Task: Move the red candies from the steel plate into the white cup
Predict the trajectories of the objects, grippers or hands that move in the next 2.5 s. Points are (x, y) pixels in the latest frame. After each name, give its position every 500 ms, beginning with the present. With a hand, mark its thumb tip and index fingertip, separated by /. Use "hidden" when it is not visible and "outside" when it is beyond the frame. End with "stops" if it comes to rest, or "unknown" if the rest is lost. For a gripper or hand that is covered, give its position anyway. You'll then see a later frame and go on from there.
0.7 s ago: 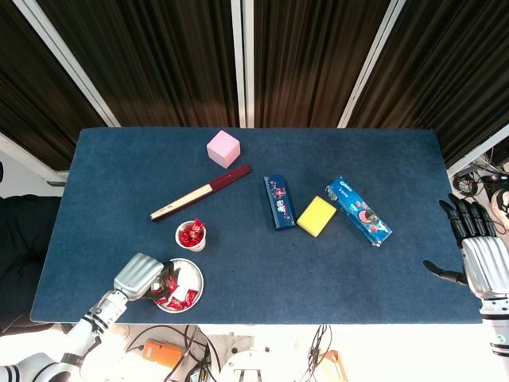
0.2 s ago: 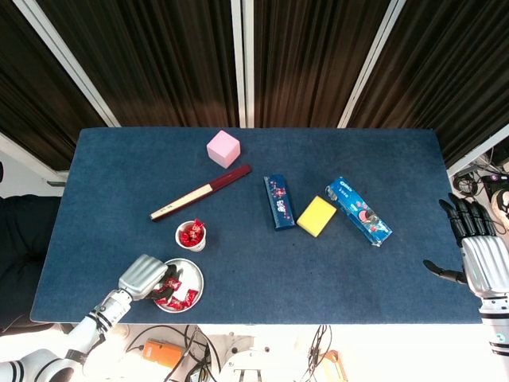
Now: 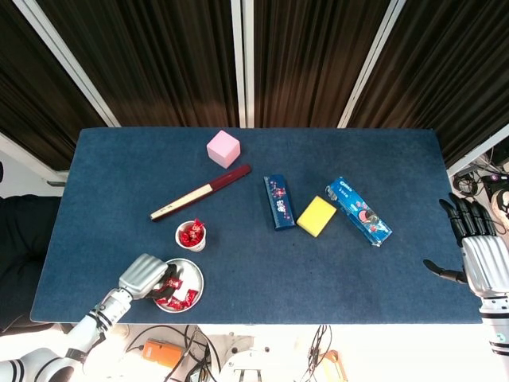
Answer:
red wrapped candy: (174, 283) (171, 250) (182, 237) (186, 234) stops
left robot hand: (173, 290)/(176, 276) (170, 257)/(169, 243) (181, 244)/(180, 230) (184, 242)/(183, 229) (164, 241)/(163, 209) (87, 243)/(78, 208)
right robot hand: (424, 261)/(441, 200) (425, 260)/(442, 199) (425, 259)/(442, 198) (424, 259)/(441, 197) (427, 258)/(445, 197) (435, 263)/(456, 202)

